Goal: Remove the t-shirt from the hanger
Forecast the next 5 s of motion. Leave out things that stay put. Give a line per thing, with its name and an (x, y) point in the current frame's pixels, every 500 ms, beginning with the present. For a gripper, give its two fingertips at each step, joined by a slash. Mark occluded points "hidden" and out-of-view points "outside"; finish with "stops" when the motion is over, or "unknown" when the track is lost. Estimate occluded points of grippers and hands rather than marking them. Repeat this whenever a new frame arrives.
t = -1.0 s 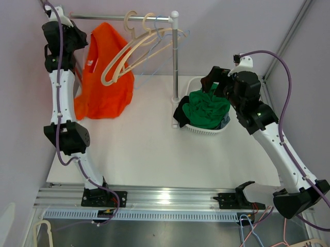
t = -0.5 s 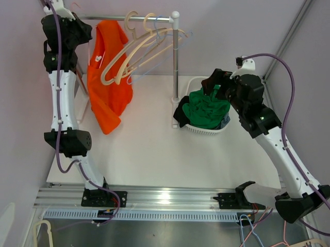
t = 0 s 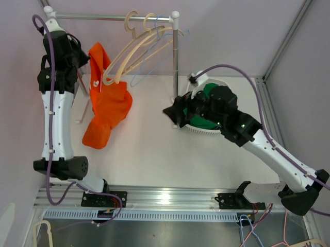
orange t-shirt: (107, 101) (114, 135) (113, 141) (120, 149) (131, 141) (162, 117) (197, 76) (200, 81) (194, 98) stops
pink wire hanger: (94, 78) (95, 111) (97, 121) (94, 137) (93, 141) (91, 104) (90, 73) (98, 56) (100, 49) (103, 53) (104, 52)
thin beige hanger: (129, 49) (131, 50) (134, 50) (134, 51) (136, 51) (136, 51) (137, 51) (138, 50) (140, 50) (138, 50) (137, 51)
thick cream hanger: (145, 49) (144, 50) (147, 51) (148, 53) (153, 54) (154, 53) (157, 53) stops
robot's left gripper: (84, 53)/(84, 53) (78, 90)/(78, 90) (84, 93)/(84, 93) (95, 113)/(95, 113) (92, 117)/(92, 117) (85, 80)/(85, 80) (85, 52)/(85, 52) (97, 30)/(97, 30) (99, 31)/(99, 31) (101, 33)/(101, 33) (94, 32)/(102, 30)
robot's right gripper: (164, 110)/(179, 98) (112, 161)/(119, 140) (107, 166)/(107, 166) (116, 148)/(116, 148) (138, 128)/(139, 128) (204, 79)/(204, 79) outside (215, 61)/(215, 61) (202, 111)/(202, 111) (197, 108)/(213, 114) (202, 97)/(220, 103)

